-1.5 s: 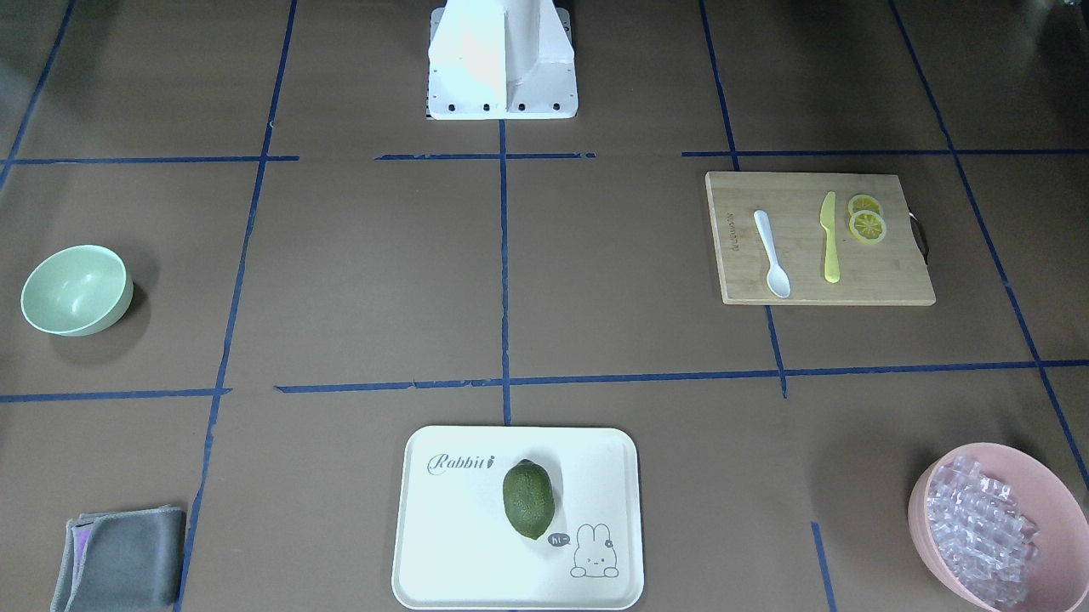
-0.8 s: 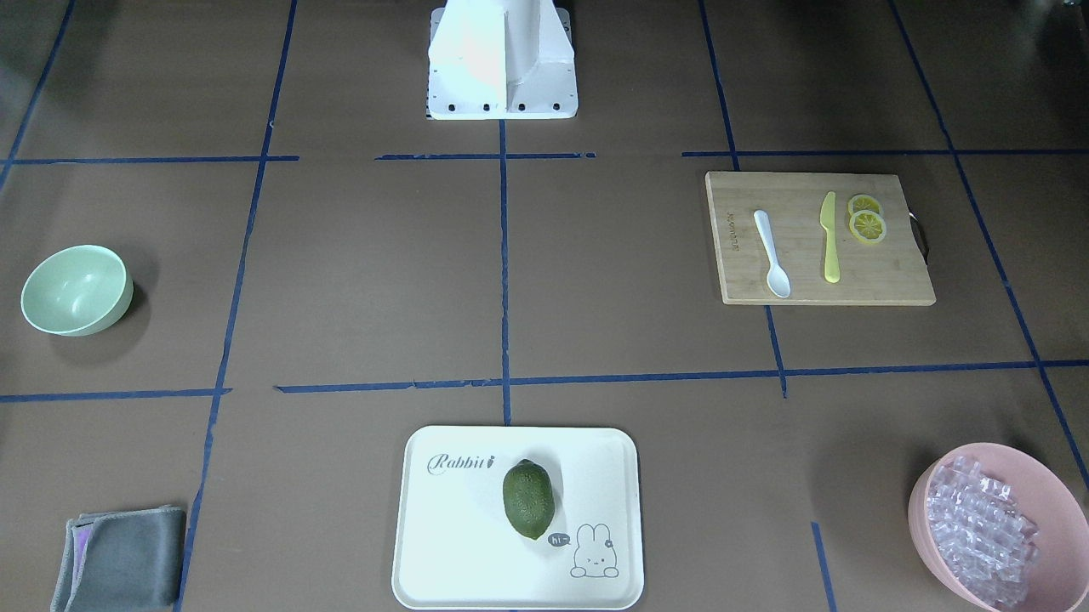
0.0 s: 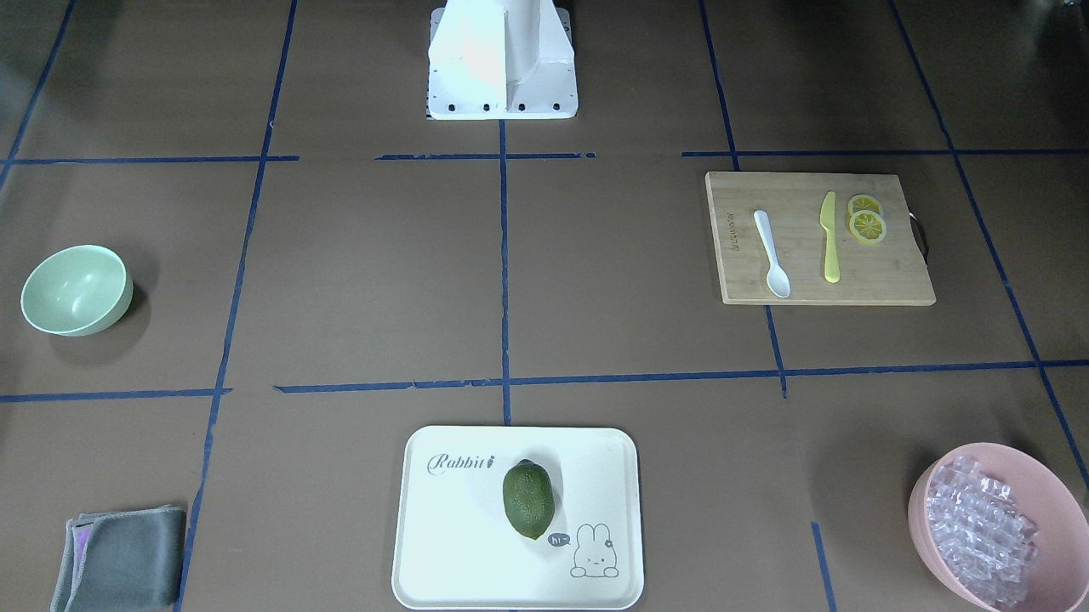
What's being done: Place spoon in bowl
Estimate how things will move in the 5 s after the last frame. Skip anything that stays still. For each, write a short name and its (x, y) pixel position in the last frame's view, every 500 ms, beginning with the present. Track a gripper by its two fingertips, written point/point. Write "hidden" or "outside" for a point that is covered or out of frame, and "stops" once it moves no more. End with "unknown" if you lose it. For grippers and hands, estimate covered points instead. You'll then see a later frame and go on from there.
mint green bowl: (77, 291) (77, 291) (77, 291) (77, 291) (77, 291) (77, 291) (81, 283) (185, 265) (306, 245) (423, 227) (452, 238)
robot's right gripper: outside outside outside outside (54, 283)/outside (63, 290)/(21, 291) (48, 288)/(44, 288) (74, 275)/(71, 275) (223, 267)/(221, 268) (382, 226)/(380, 226) (445, 224)/(442, 224)

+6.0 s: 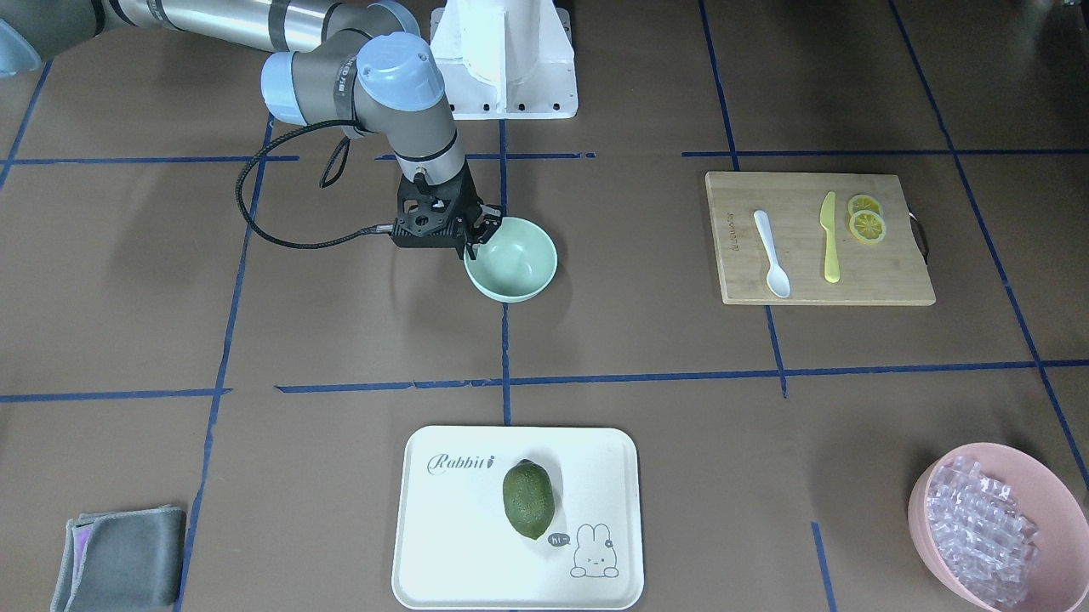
robot's left gripper: outside outside outside (991, 208)/(928, 206) (853, 228)/(796, 231) (813, 247)/(760, 251) (796, 250)/(748, 252) (787, 251)/(745, 252) (788, 250)/(747, 252) (783, 252)/(752, 253) (771, 252)/(762, 253)
robot's right gripper: (472, 254)/(465, 255) (491, 247)/(445, 248) (429, 255)/(364, 253) (334, 266)/(260, 271) (221, 272)/(141, 282) (173, 276)/(91, 287) stops

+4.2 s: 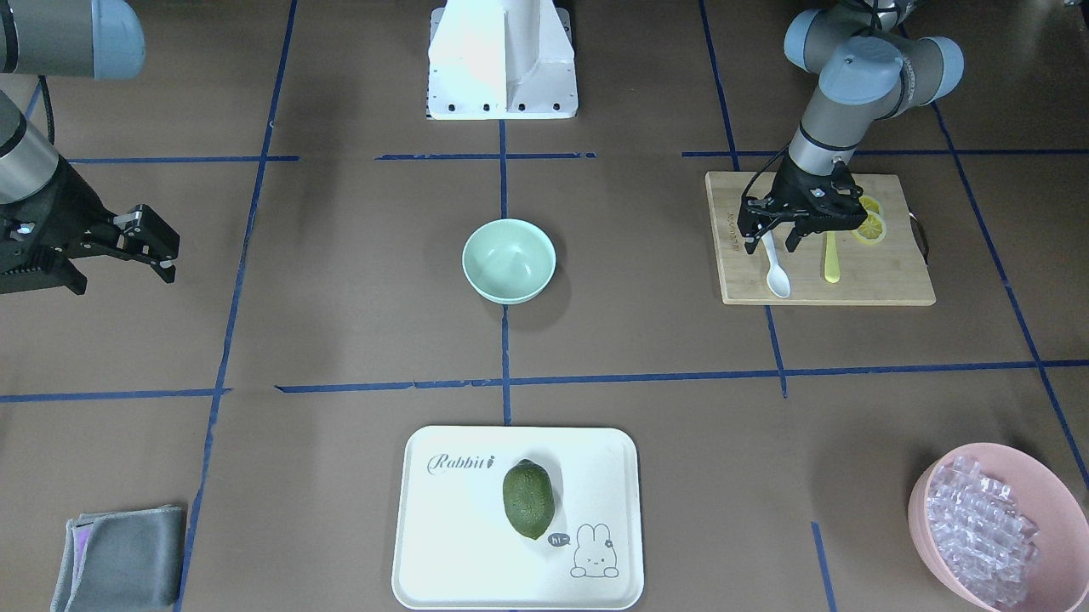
white plastic spoon: (773, 257) (771, 251) (770, 246) (697, 226) (605, 204) (557, 227) (509, 250) stops
robot's left gripper: (787, 251)/(749, 252) (777, 253)/(757, 254) (770, 246)/(760, 246) (721, 210)/(711, 210) (594, 188)/(584, 190) (511, 210)/(501, 212) (498, 221)/(487, 223) (532, 215)/(477, 225) (651, 210)/(592, 216) (813, 210)/(751, 212) (999, 214)/(933, 214)
robot's right gripper: (170, 276)/(87, 287) (169, 276)/(87, 287) (168, 275)/(85, 286) (114, 269)/(30, 282) outside outside outside outside outside outside outside

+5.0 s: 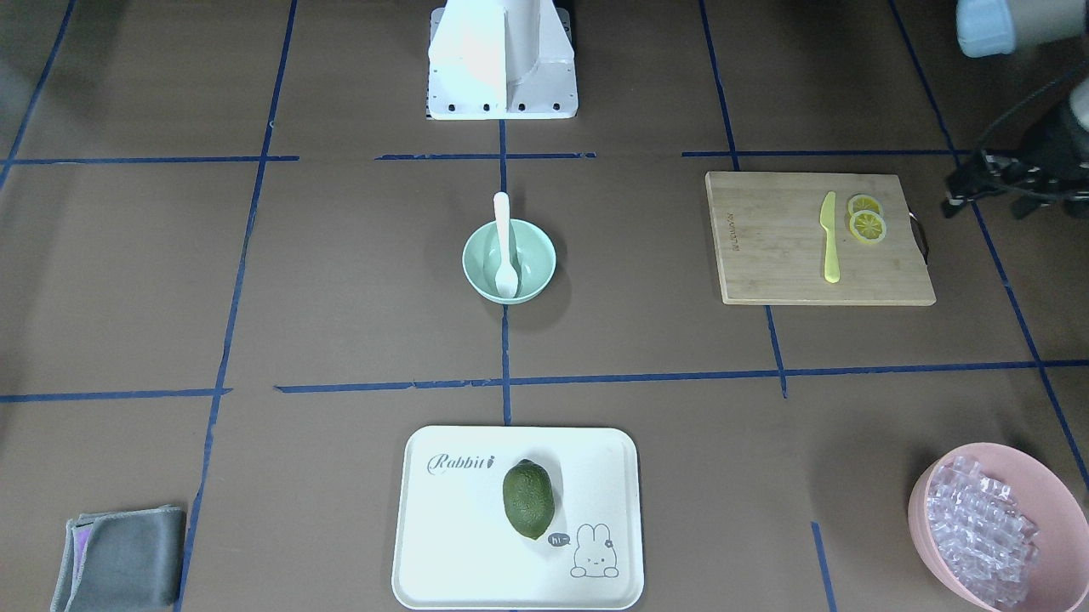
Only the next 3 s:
robot's left gripper: (1009, 215)/(944, 214) outside/(1067, 225) outside outside stops

